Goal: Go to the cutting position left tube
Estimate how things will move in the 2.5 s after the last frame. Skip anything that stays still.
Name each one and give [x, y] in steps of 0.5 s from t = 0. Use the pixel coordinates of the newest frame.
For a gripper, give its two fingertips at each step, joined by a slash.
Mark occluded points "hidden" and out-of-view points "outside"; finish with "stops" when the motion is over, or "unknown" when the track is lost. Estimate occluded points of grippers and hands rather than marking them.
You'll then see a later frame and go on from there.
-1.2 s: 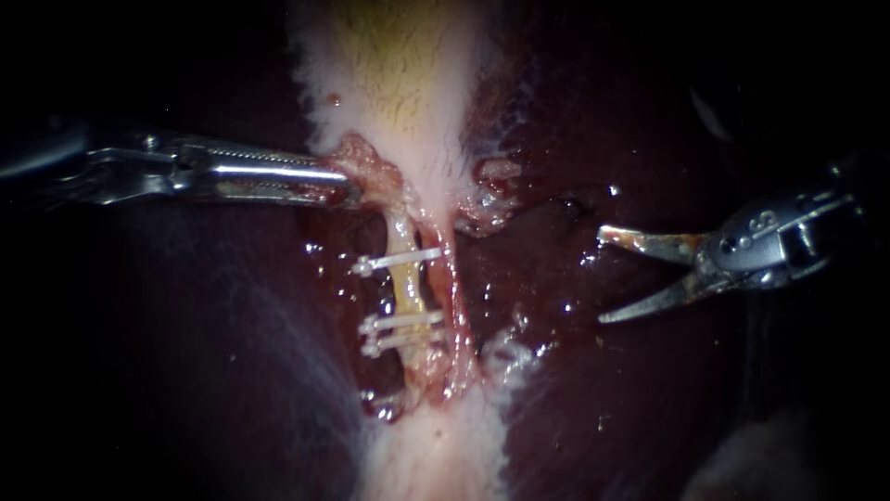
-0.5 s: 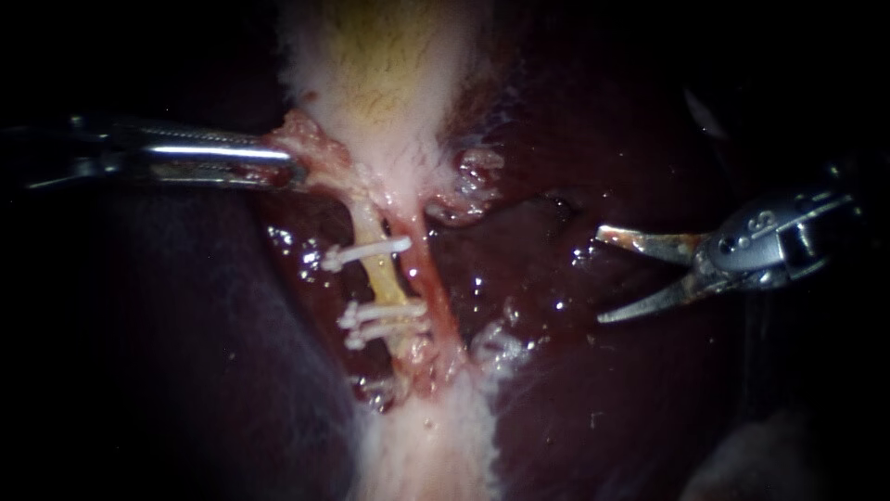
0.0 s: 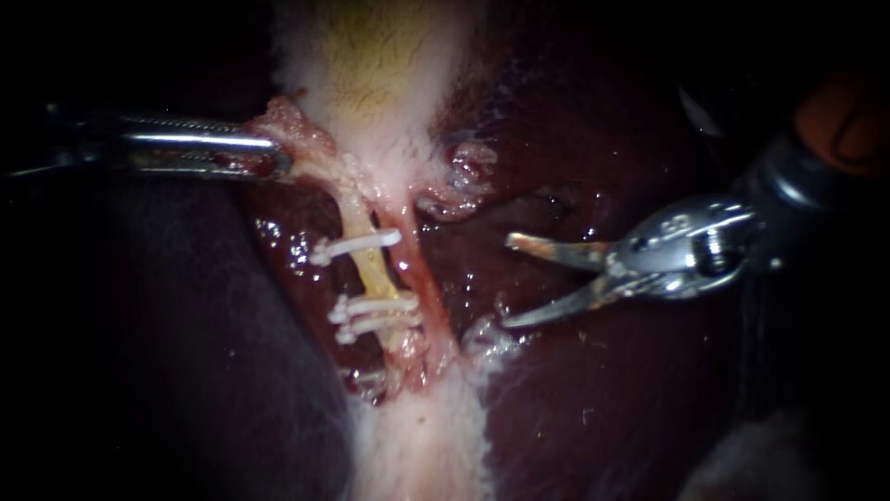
yellow duct with white clips: [374, 274] [375, 276] [373, 277] [368, 279] [356, 281] [344, 283]
right gripper: [508, 239]/[502, 324] [411, 267]/[400, 348] [387, 264]/[372, 338] [367, 272]/[343, 341] [322, 277]/[308, 343] [278, 281]/[273, 344]

